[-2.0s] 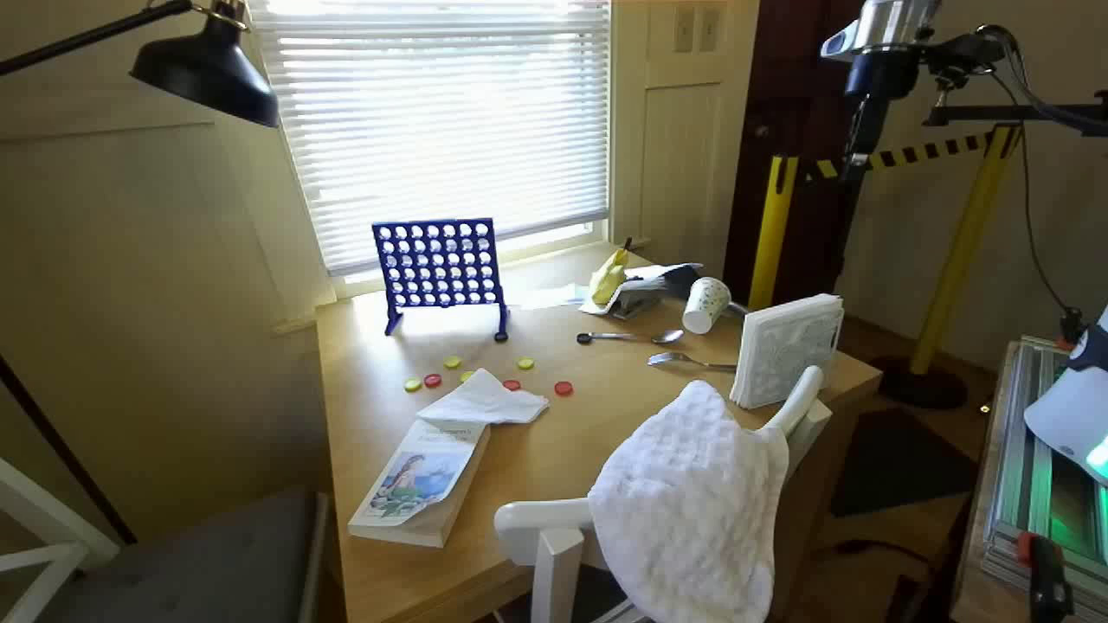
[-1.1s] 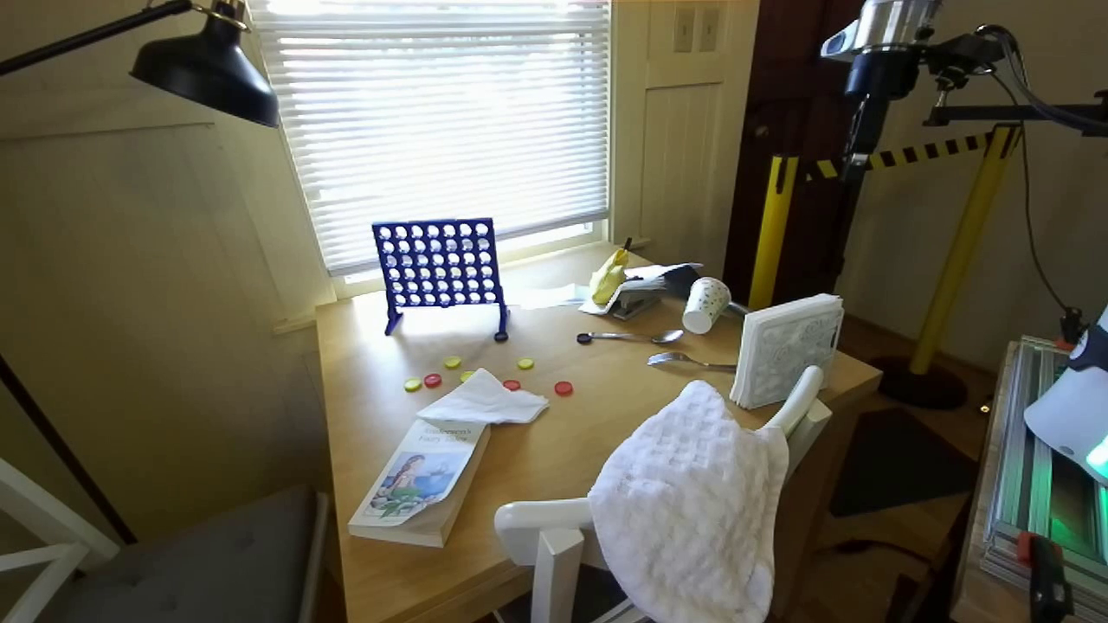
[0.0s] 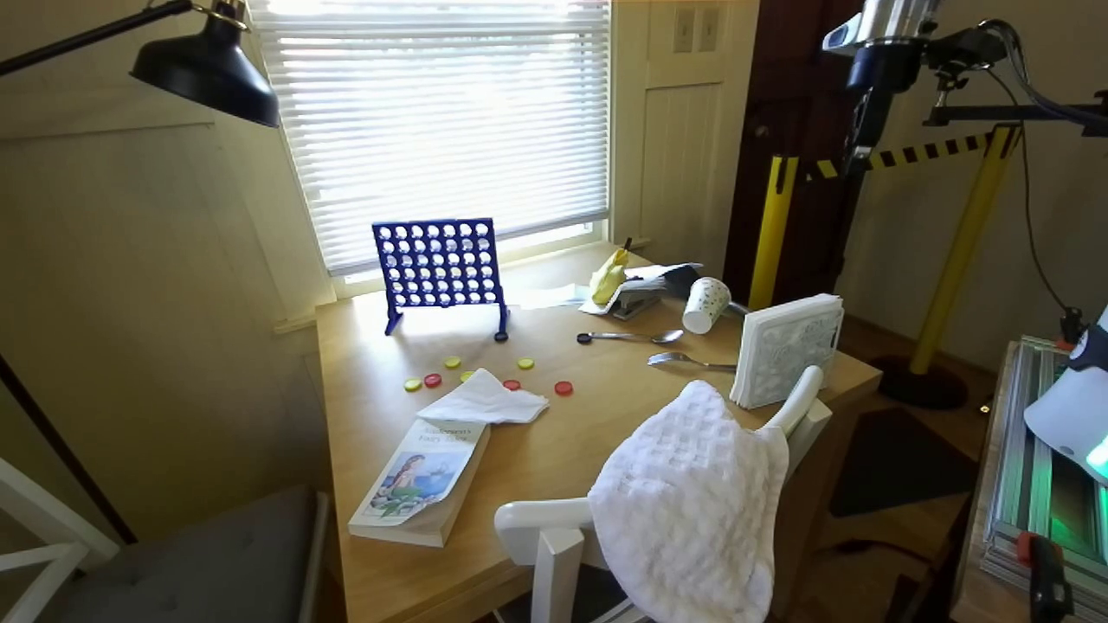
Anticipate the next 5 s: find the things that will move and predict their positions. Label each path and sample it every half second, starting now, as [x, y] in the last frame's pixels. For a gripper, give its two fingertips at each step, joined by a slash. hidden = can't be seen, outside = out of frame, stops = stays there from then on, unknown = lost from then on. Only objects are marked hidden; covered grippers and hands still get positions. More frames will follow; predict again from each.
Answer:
gripper: [847, 174]/[853, 175] [860, 138]/[877, 131] [816, 141]/[814, 134] [805, 160]/[801, 152] [794, 167]/[791, 157] [752, 197]/[757, 179] [742, 230]/[737, 208] [717, 255]/[709, 230] [716, 275]/[706, 249] [709, 283]/[696, 257] [698, 287]/[687, 268]

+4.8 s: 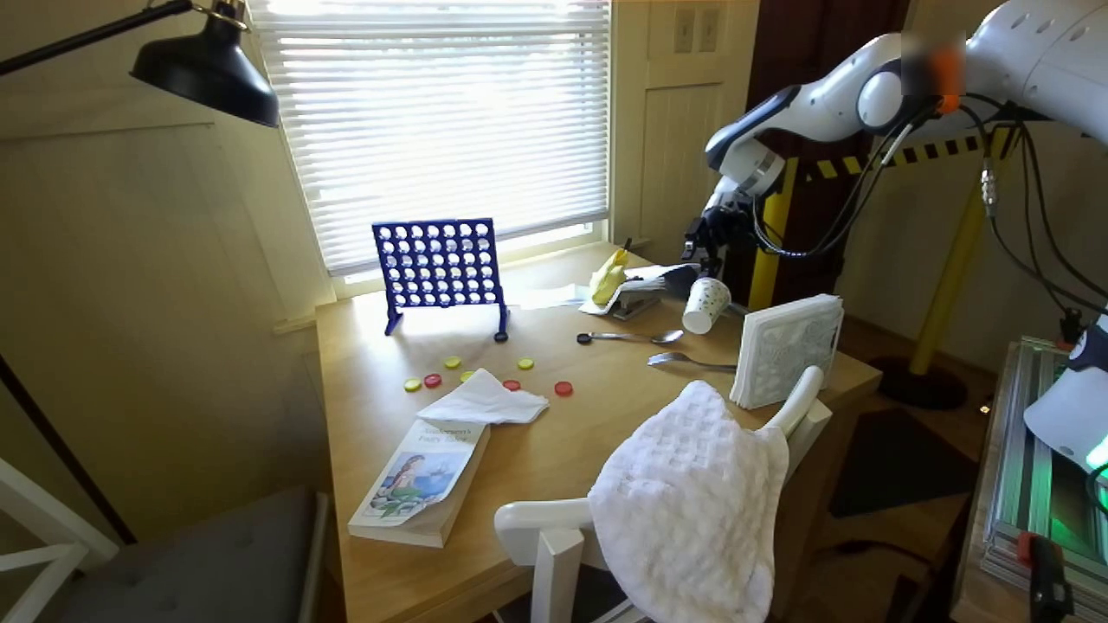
patterned paper cup: [705, 305] [700, 306] [702, 306] [705, 306] [706, 306] [706, 306] [704, 296] [683, 269] [659, 250] [659, 240] [663, 238]
white paper napkin: [635, 286] [635, 286] [635, 286] [635, 286] [635, 286] [635, 286] [635, 286] [635, 286] [622, 284] [608, 282] [606, 282]
gripper: [702, 286]/[689, 262] [693, 286]/[686, 276] [692, 276]/[692, 275] [697, 278]/[690, 270] [717, 293]/[693, 274] [716, 292]/[700, 281] [707, 285]/[706, 284] [679, 239]/[678, 239] [649, 236]/[648, 236] [656, 217]/[655, 217] [659, 217]/[658, 217]

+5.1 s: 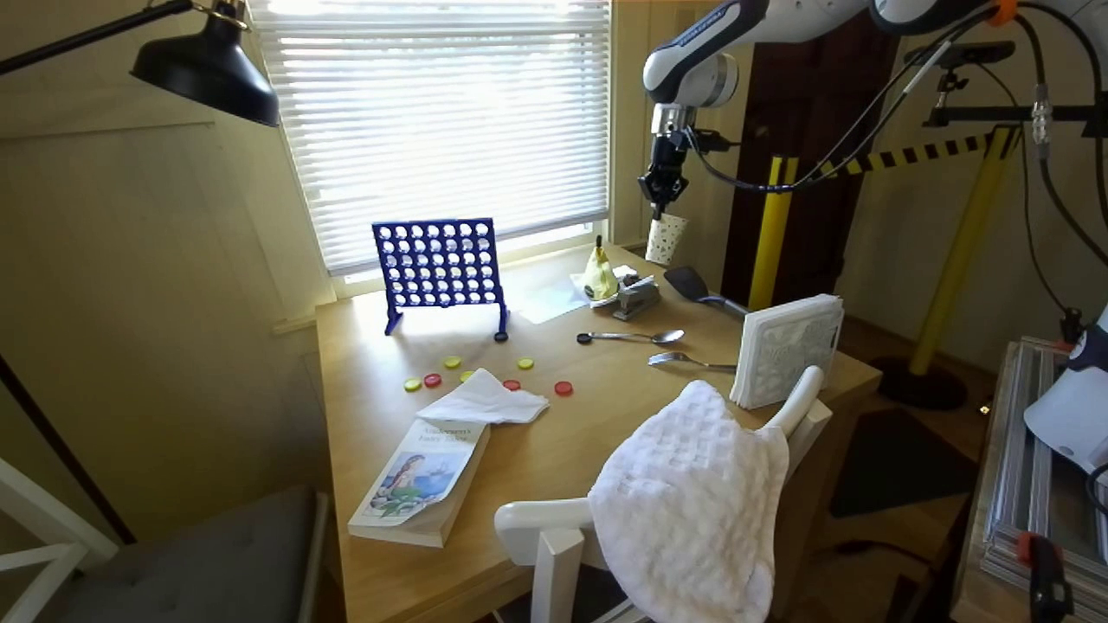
patterned paper cup: [663, 239] [668, 253] [660, 266] [669, 281] [672, 292] stops
gripper: [660, 219]/[659, 219] [658, 236]/[658, 236] [645, 250]/[644, 251] [656, 264]/[655, 265] [662, 274]/[658, 276] [669, 268]/[648, 277] [643, 258]/[619, 273] [618, 280]/[607, 294] [613, 285]/[603, 299] [599, 307]/[593, 328] [588, 316]/[583, 339]

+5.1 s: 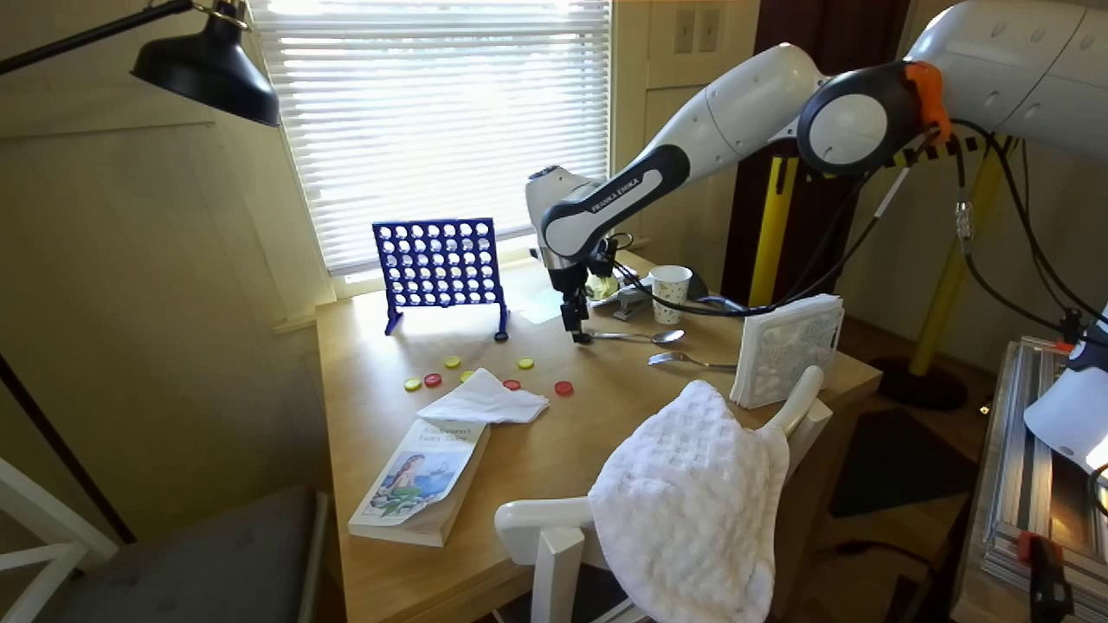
black disc: [583, 337] [583, 337] [580, 336] [583, 321] [597, 285] [610, 252] [627, 248] [667, 239] [679, 248] [675, 254] hidden
gripper: [586, 317]/[581, 339] [581, 326]/[578, 341] [579, 333]/[578, 340] [571, 318]/[568, 325] [584, 280]/[577, 288] [616, 248]/[605, 254] [632, 244]/[620, 250] [675, 236]/[662, 241] [688, 247]/[676, 252] [683, 251]/[670, 255] [676, 254]/[657, 260]

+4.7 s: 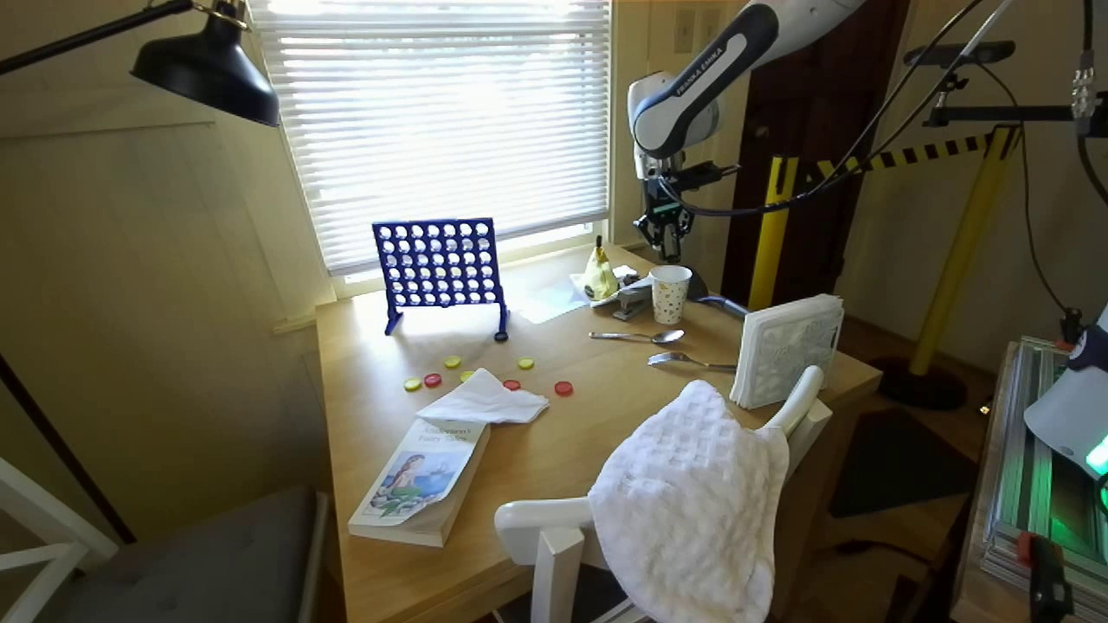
gripper: [677, 253]/[665, 257] [674, 251]/[646, 261] [644, 260]/[616, 274] [632, 267]/[608, 283] [625, 270]/[610, 289] [602, 297]/[601, 317] [597, 303]/[601, 323] [587, 322]/[578, 344] [567, 335]/[551, 364] [555, 322]/[539, 348] [549, 321]/[535, 347]

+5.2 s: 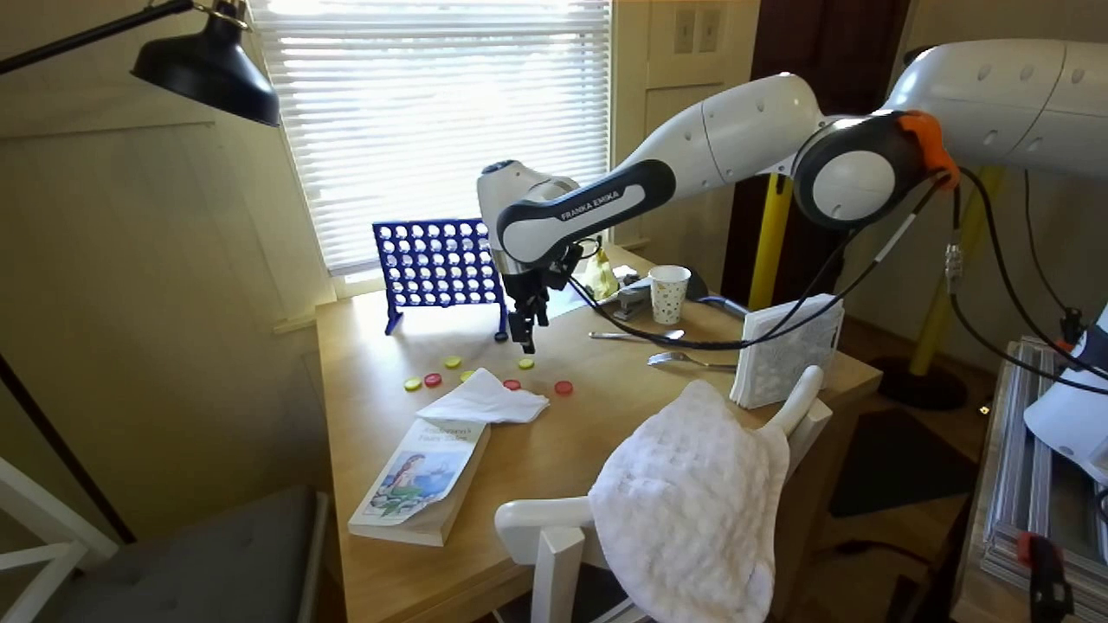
gripper: [545, 324]/[532, 350] [542, 337]/[530, 362] [544, 344]/[534, 367] [544, 348]/[536, 369] [543, 353]/[539, 364] [541, 341]/[535, 365] [541, 336]/[537, 362] [538, 336]/[534, 362] [532, 340]/[528, 365] [532, 352]/[529, 370] [531, 356]/[529, 365]

